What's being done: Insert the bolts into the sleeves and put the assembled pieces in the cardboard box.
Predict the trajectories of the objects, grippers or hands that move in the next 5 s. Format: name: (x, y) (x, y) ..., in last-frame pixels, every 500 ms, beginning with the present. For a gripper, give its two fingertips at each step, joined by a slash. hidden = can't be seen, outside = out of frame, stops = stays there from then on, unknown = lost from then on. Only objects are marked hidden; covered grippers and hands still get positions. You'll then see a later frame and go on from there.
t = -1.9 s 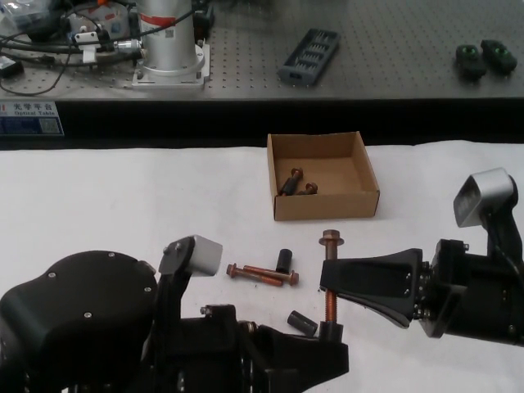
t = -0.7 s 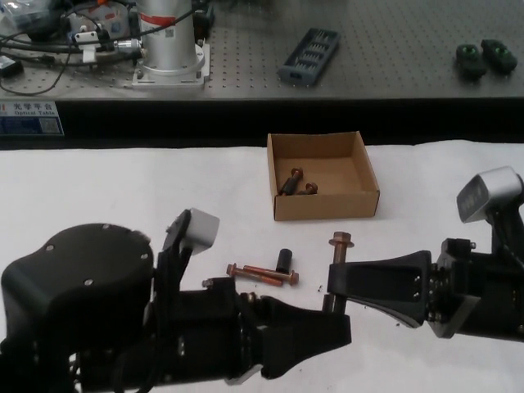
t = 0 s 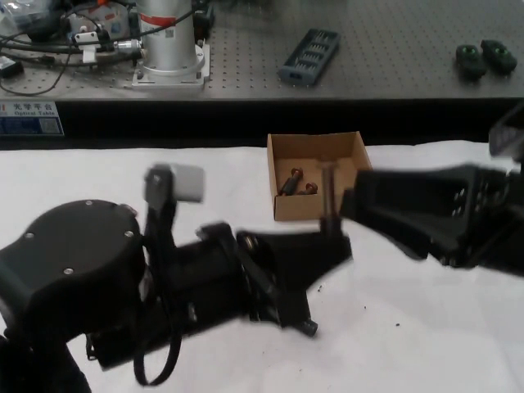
copper flange bolt: (328, 204) (310, 206) (304, 156) (306, 146) (305, 146) (304, 172) (326, 188) (329, 188) (329, 188) hidden hidden
black sleeve: (332, 235) (309, 192) (305, 151) (309, 141) (307, 143) (304, 171) (326, 188) (329, 188) (329, 188) hidden hidden
robot's left gripper: (330, 248)/(341, 252) (310, 190)/(322, 192) (303, 162)/(313, 165) (314, 154)/(323, 156) (305, 145)/(314, 148) (295, 140)/(316, 150) (256, 154)/(274, 160) (161, 91)/(181, 86) (165, 78)/(181, 65) (154, 80)/(170, 67) (81, 16)/(99, 3)
robot's right gripper: (353, 202)/(343, 218) (346, 205)/(340, 219) (329, 324)/(330, 325) outside outside outside outside (330, 320)/(332, 320) (289, 284)/(290, 284) (268, 260)/(277, 257) (241, 249)/(248, 246)

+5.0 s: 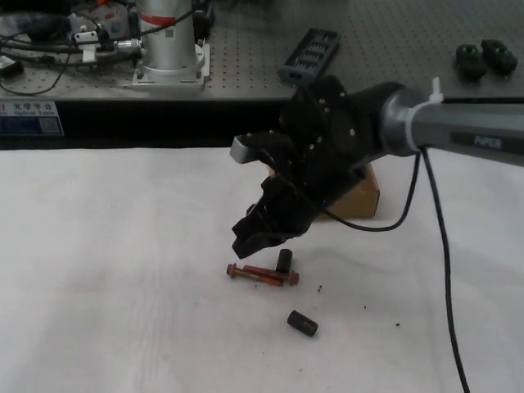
copper flange bolt: (254, 275) (254, 275) (252, 280) (252, 282) (252, 282) (252, 282) (252, 282) (252, 283) (251, 283) (278, 262) (348, 210)
robot's left gripper: (81, 16)/(99, 3) outside outside outside outside outside outside outside outside outside (105, 17)/(125, 14)
robot's right gripper: (241, 249)/(248, 246) (249, 265)/(256, 261) (245, 277)/(252, 272) (255, 301)/(261, 296) (259, 300)/(264, 294) (233, 316)/(238, 308) (237, 284)/(239, 275) (248, 285)/(251, 271) (245, 288)/(249, 278) (247, 283)/(249, 280) (314, 177)/(317, 175)

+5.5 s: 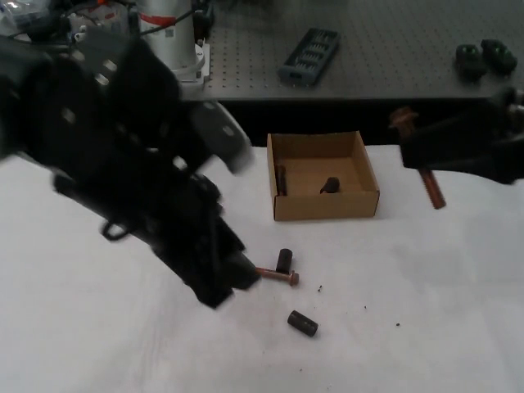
copper flange bolt: (418, 158) (458, 174) (497, 190) (497, 195) (498, 198) (498, 197) (498, 196) (498, 195) (468, 157) (428, 145) (385, 158)
black sleeve: (303, 323) (303, 323) (303, 323) (303, 323) (303, 323) (303, 323) (303, 323) (303, 323) hidden hidden (260, 291)
robot's left gripper: (235, 249)/(247, 269) (303, 307)/(302, 335) (304, 310)/(297, 342) (314, 299)/(306, 328) (301, 308)/(293, 335) (306, 312)/(298, 339) (318, 324)/(312, 346) (311, 325)/(308, 339) (332, 255)/(342, 262) (282, 220)/(294, 226) (254, 285)/(264, 289)
robot's right gripper: (404, 141)/(407, 140) (448, 171)/(451, 170) (500, 167)/(502, 165) (500, 174)/(502, 172) (500, 175)/(502, 173) (500, 172)/(503, 170) (500, 172)/(503, 170) (500, 172)/(503, 170) (500, 117)/(503, 116) (417, 91)/(418, 92) (388, 145)/(388, 148)

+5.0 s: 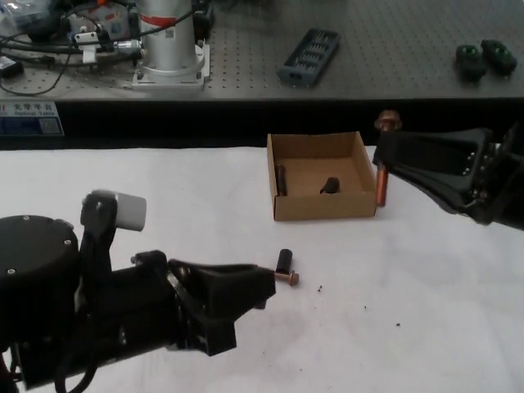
copper flange bolt: (385, 158) (349, 166) (345, 192) (346, 190) (346, 187) (345, 189) (337, 206) (327, 205) (345, 228) (373, 234) (373, 234)
black sleeve: (260, 291) (319, 273) (333, 258) (336, 250) (340, 242) (341, 232) (336, 216) (328, 199) (342, 228) (373, 226) (373, 226)
robot's left gripper: (254, 285)/(264, 289) (310, 268)/(317, 273) (335, 245)/(341, 252) (336, 239)/(343, 246) (341, 243)/(346, 251) (333, 214)/(340, 213) (335, 211)/(343, 208) (323, 189)/(332, 188) (327, 113)/(335, 114) (321, 135)/(327, 136) (324, 157)/(330, 158)
robot's right gripper: (388, 145)/(388, 148) (350, 147)/(349, 149) (343, 179)/(343, 181) (343, 176)/(343, 178) (345, 177)/(345, 179) (346, 178)/(346, 179) (367, 147)/(364, 162) (454, 106)/(447, 124) (507, 230)/(497, 241) outside (485, 267)/(488, 281)

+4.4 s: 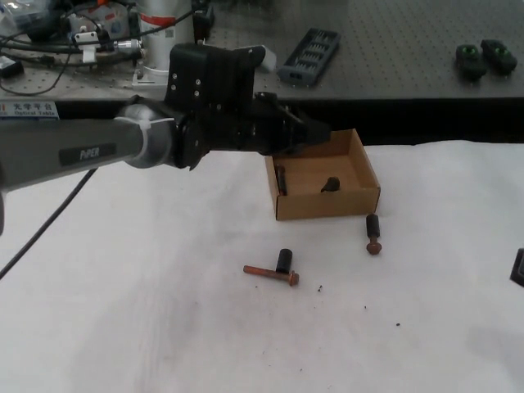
copper flange bolt: (373, 234) (373, 234) (373, 234) (373, 234) (373, 234) (373, 234) (375, 236) (376, 237) (381, 254) (391, 292) (400, 330)
black sleeve: (373, 226) (373, 226) (373, 226) (373, 226) (373, 226) (373, 226) hidden hidden hidden hidden (345, 234)
robot's left gripper: (318, 135)/(325, 135) (326, 154)/(332, 154) (281, 125)/(285, 126) (239, 149)/(242, 150) (210, 173)/(214, 175) (197, 140)/(201, 142) (187, 121)/(190, 122) (173, 100)/(177, 102) (170, 96)/(173, 98) stops
robot's right gripper: outside (506, 267)/(507, 283) (424, 173)/(430, 182) (411, 199)/(422, 205) (378, 228)/(395, 234) (374, 212)/(398, 214) (374, 235)/(393, 237) (368, 238)/(387, 240) (375, 253)/(381, 253) (377, 284)/(381, 283) (389, 313)/(392, 310)

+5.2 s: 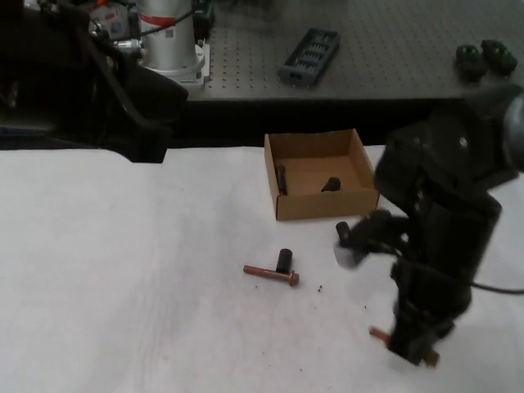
copper flange bolt: (404, 346) (373, 391) hidden hidden hidden hidden hidden hidden hidden hidden (375, 208)
robot's left gripper: (169, 96)/(173, 98) (169, 95)/(172, 98) (173, 106)/(177, 110) (325, 303)/(327, 317) outside outside outside outside outside outside (335, 133)/(343, 135)
robot's right gripper: (408, 345)/(411, 342) (402, 365)/(404, 347) (353, 351)/(365, 345) (472, 160)/(476, 161) outside outside outside outside outside outside (508, 194)/(522, 197)

